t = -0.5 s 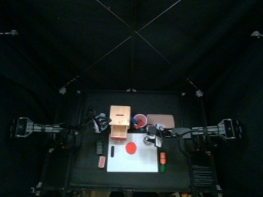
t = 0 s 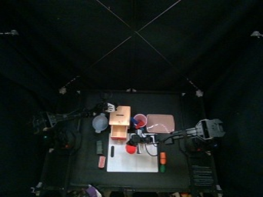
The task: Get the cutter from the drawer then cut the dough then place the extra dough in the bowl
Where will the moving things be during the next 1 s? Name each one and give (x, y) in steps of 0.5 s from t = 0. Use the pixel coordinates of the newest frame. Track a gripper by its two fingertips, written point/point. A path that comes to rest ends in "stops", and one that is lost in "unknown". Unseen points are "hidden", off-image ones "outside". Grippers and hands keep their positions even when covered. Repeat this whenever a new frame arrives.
wooden drawer with red front: (119, 132) (119, 132) (119, 123)
right gripper: (127, 143)/(127, 144) (115, 142)/(115, 144) (115, 132)/(115, 134)

